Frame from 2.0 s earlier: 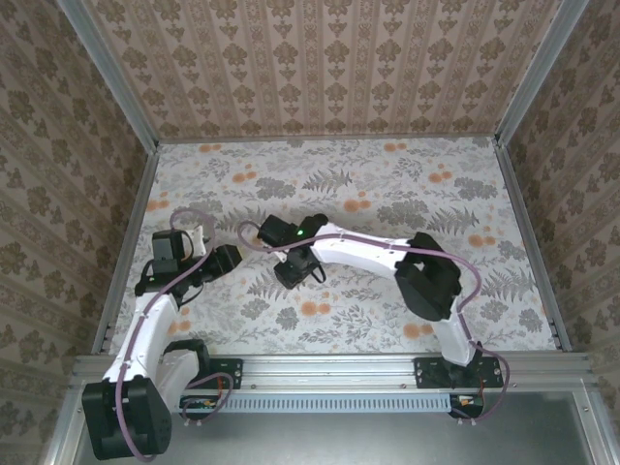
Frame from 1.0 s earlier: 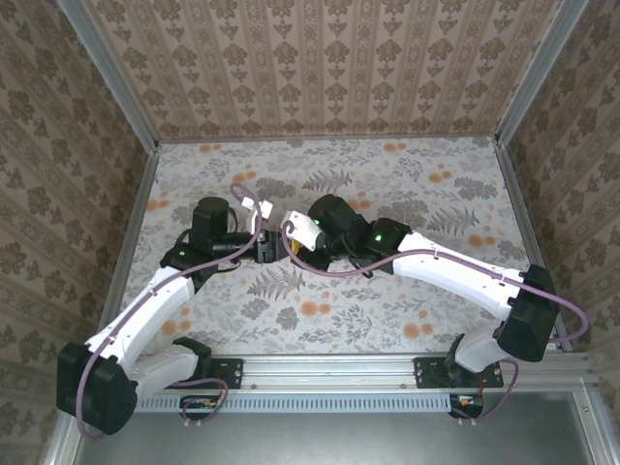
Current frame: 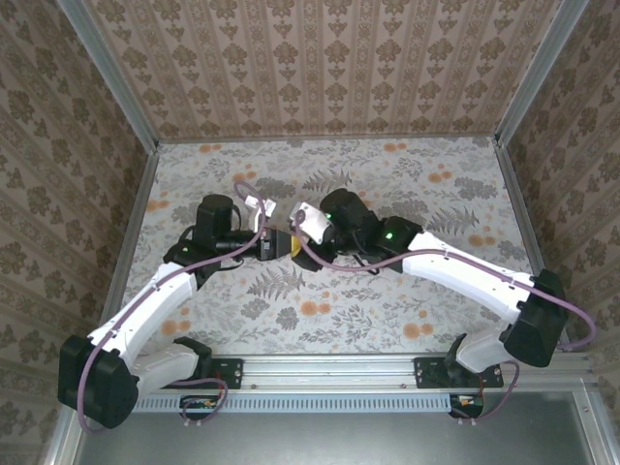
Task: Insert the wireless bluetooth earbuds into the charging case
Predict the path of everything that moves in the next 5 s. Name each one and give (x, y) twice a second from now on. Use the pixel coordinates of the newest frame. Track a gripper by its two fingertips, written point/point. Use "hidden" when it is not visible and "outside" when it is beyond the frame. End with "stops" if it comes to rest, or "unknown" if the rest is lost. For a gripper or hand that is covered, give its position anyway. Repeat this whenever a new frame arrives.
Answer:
white earbud charging case: hidden (294, 232) (293, 223) (291, 218) (289, 218) (290, 221) (288, 227) (281, 234) (277, 239) stops
robot's left gripper: (297, 243)/(299, 243) (290, 228)/(291, 229) (289, 218)/(290, 220) (288, 216)/(291, 219) (290, 220)/(292, 223) (292, 224)/(293, 226) (288, 233)/(290, 237) (281, 238)/(283, 242) (277, 243)/(280, 246) stops
robot's right gripper: (295, 252)/(307, 229) (309, 222)/(320, 213) (294, 218)/(297, 217) (296, 215)/(297, 215) (296, 214)/(297, 214) (296, 216)/(299, 215) (305, 211)/(310, 211) (321, 217)/(331, 218) (314, 252)/(325, 250) (312, 246)/(326, 243) (310, 249)/(323, 244)

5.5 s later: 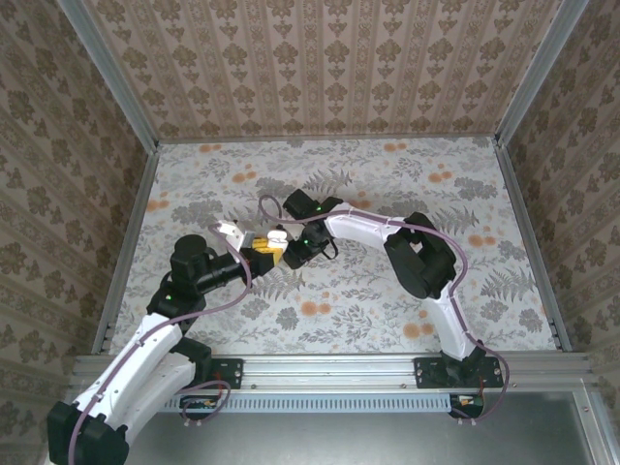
robot's right gripper: (293, 263)/(304, 255) (292, 255)/(303, 250) (286, 271)/(295, 267) (295, 270)/(304, 266) (321, 248)/(331, 246) (323, 240)/(335, 238) (327, 241)/(339, 239) (329, 239)/(340, 237) (324, 241)/(334, 240) (321, 246)/(332, 245) (318, 248)/(329, 246)

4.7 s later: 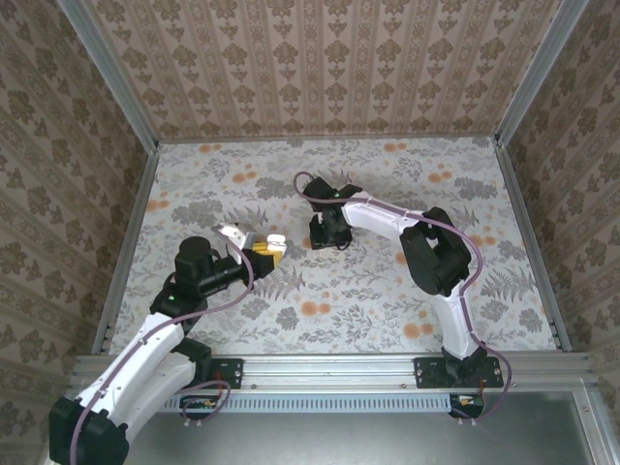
white earbud charging case: (276, 246) (274, 246) (273, 247) (273, 248) (273, 245) (273, 238) (288, 232) (294, 219) (294, 217) stops
robot's left gripper: (275, 249)/(278, 252) (273, 250)/(277, 253) (273, 251)/(276, 254) (273, 252)/(276, 255) (272, 251)/(276, 254) (273, 242)/(276, 245) (290, 236)/(293, 239) (295, 223)/(298, 226) (297, 221)/(300, 225) stops
robot's right gripper: (319, 246)/(330, 245) (318, 248)/(329, 247) (319, 249)/(327, 248) (321, 247)/(326, 247) (322, 240)/(328, 239) (314, 218)/(320, 217) (306, 209)/(312, 208) (309, 206)/(315, 206) (307, 202)/(312, 203) (303, 205)/(309, 206) (301, 205)/(306, 205)

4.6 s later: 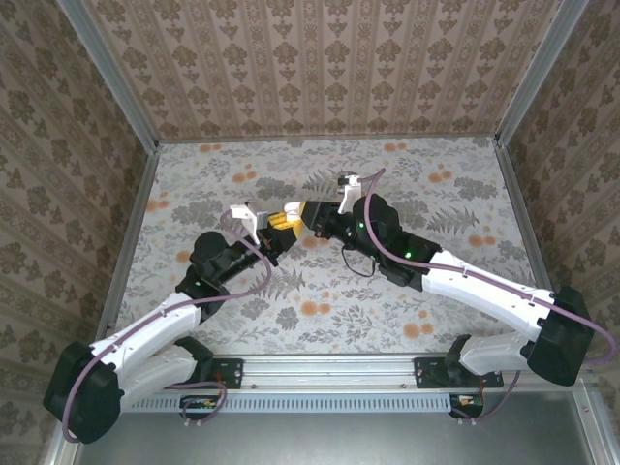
white earbud charging case: (294, 213) (294, 213) (294, 212) (294, 211) (293, 210) (293, 209) (293, 209) (295, 214) (301, 221) stops
white wireless earbud: (298, 207) (297, 206) (298, 205) (299, 204) (299, 205) (299, 206) (299, 208) (301, 212) (305, 220) (307, 223) (307, 226)
robot's left gripper: (296, 217)/(299, 221) (296, 217)/(299, 221) (296, 215)/(299, 219) (296, 215)/(299, 219) (295, 215)/(299, 218) (294, 213)/(298, 216) (293, 213)/(297, 216) (295, 218)/(299, 223) (302, 227)/(304, 232) stops
robot's right gripper: (302, 205)/(307, 205) (301, 205)/(306, 205) (302, 206)/(307, 206) (301, 208)/(306, 207) (300, 209)/(305, 208) (296, 220)/(301, 217) (297, 229)/(303, 224) (324, 213)/(334, 207) (309, 220)/(317, 215) (311, 223)/(321, 220) (310, 226)/(322, 224)

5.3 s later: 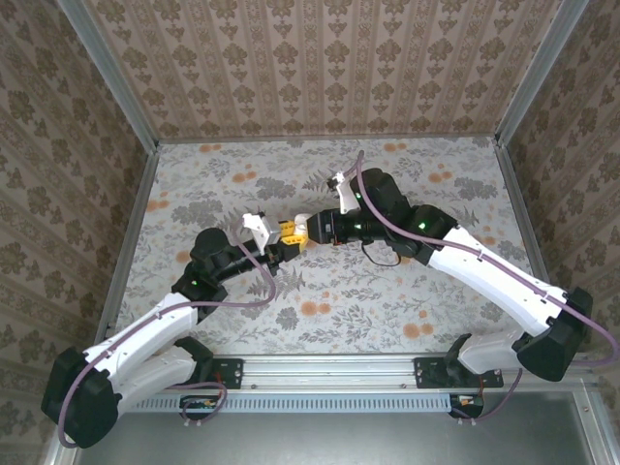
white earbud charging case: (303, 226) (306, 228) (306, 230) (307, 230) (309, 232) (311, 235) (311, 236) stops
white wireless earbud: (306, 227) hidden (310, 231) (310, 231) (312, 233) (314, 236) stops
robot's left gripper: (303, 230)/(306, 235) (306, 231)/(309, 236) (306, 232)/(308, 238) (306, 233)/(309, 239) (307, 235)/(310, 241) (311, 239)/(313, 244) (311, 239)/(313, 245) (313, 240)/(315, 246) stops
robot's right gripper: (307, 228)/(318, 226) (308, 229)/(318, 227) (312, 228)/(318, 227) (314, 226)/(319, 225) (320, 222)/(324, 220) (315, 227)/(318, 224) (315, 230)/(318, 227) (312, 237)/(315, 234) (317, 234)/(319, 231) (319, 233)/(321, 229) (319, 228)/(321, 224)

